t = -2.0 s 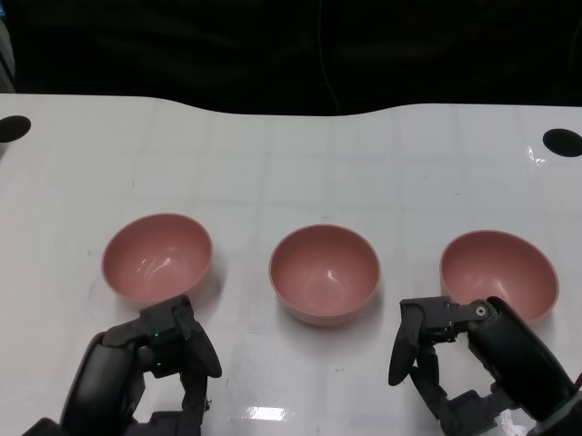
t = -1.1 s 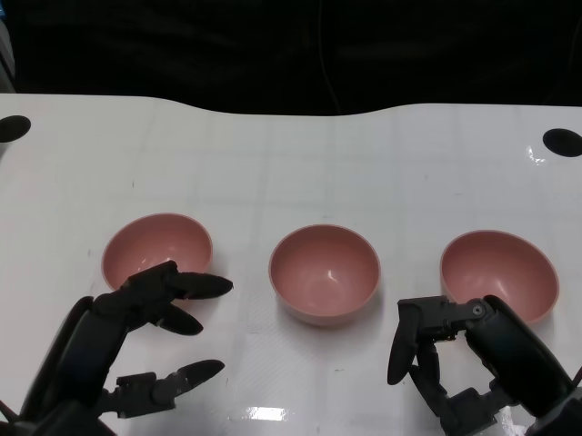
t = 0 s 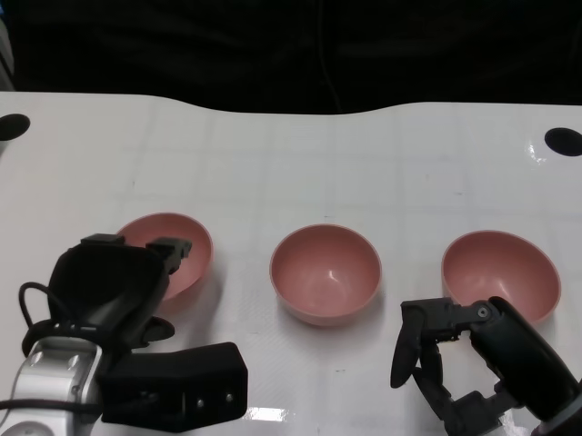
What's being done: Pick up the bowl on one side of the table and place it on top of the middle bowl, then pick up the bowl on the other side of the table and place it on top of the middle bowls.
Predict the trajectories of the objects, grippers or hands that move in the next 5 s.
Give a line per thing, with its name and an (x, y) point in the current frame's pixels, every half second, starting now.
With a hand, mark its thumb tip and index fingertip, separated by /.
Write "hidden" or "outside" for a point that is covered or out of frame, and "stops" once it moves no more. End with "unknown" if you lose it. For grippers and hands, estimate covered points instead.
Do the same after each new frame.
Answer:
pink bowl: (158, 261) (155, 261) (211, 257) (267, 253) (304, 253) (313, 258) (321, 264) (326, 267) stops
hand on the left: (174, 331)/(185, 255) (170, 324)/(186, 278) (196, 301)/(214, 268) (223, 278)/(242, 258) (243, 268)/(268, 247) (255, 277)/(291, 235) (267, 287)/(313, 223) (270, 300)/(315, 224) (260, 319)/(287, 243) (219, 342)/(261, 314) (192, 361)/(242, 372)
hand on the right: (416, 369)/(395, 387) (416, 371)/(394, 390) (416, 372)/(394, 390) (416, 373)/(394, 391) (416, 374)/(395, 392) (416, 376)/(394, 394) (416, 378)/(394, 396) (415, 377)/(394, 395) (415, 371)/(394, 389) (414, 364)/(392, 378) (424, 357)/(404, 325)

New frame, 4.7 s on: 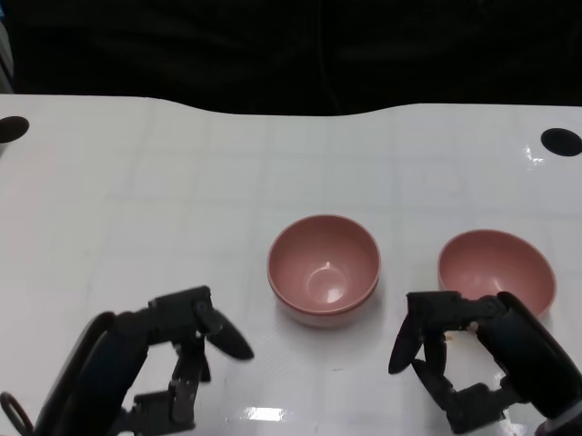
pink bowl: (499, 280) (499, 280) (499, 280) (499, 280) (499, 280) (491, 258) (426, 205) (402, 208) (324, 220) (326, 220) (326, 252)
hand on the left: (194, 352)/(252, 357) (191, 367)/(236, 381) (190, 377)/(227, 396) (193, 379)/(228, 397) (195, 380)/(229, 400) (196, 379)/(230, 399) (198, 377)/(231, 397) (199, 379)/(230, 400) (200, 387)/(227, 404) stops
hand on the right: (414, 361)/(391, 372) (431, 354)/(413, 294) (446, 349)/(431, 248) (457, 346)/(442, 250) (463, 343)/(453, 288) (457, 315)/(450, 270) (404, 270)/(398, 240) (390, 275)/(384, 247) (326, 288)/(319, 257) (327, 288)/(321, 257) (336, 307)/(313, 260)

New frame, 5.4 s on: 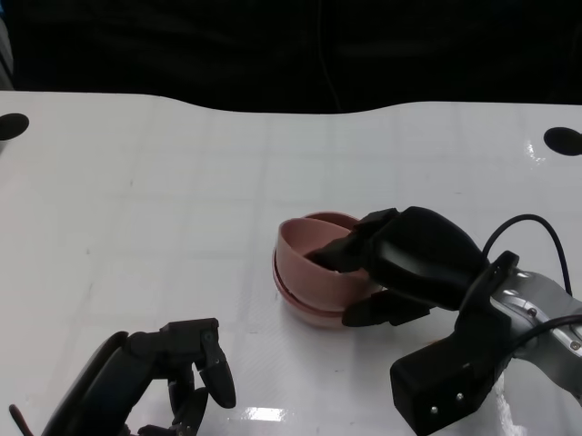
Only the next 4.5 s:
hand on the left: (203, 389)/(231, 407) (200, 391)/(227, 409) (201, 394)/(227, 411) (202, 389)/(227, 404) (203, 378)/(228, 391) (202, 367)/(227, 378) (193, 360)/(215, 369) (184, 352)/(203, 361) (184, 359)/(203, 367) (199, 366)/(216, 372)
hand on the right: (343, 319)/(306, 257) (348, 311)/(304, 237) (357, 311)/(321, 214) (379, 315)/(348, 233) (410, 323)/(381, 279) (435, 331)/(409, 319) (435, 337)/(413, 334) (435, 342)/(417, 349) (433, 355)/(417, 361) (439, 360)/(423, 366)

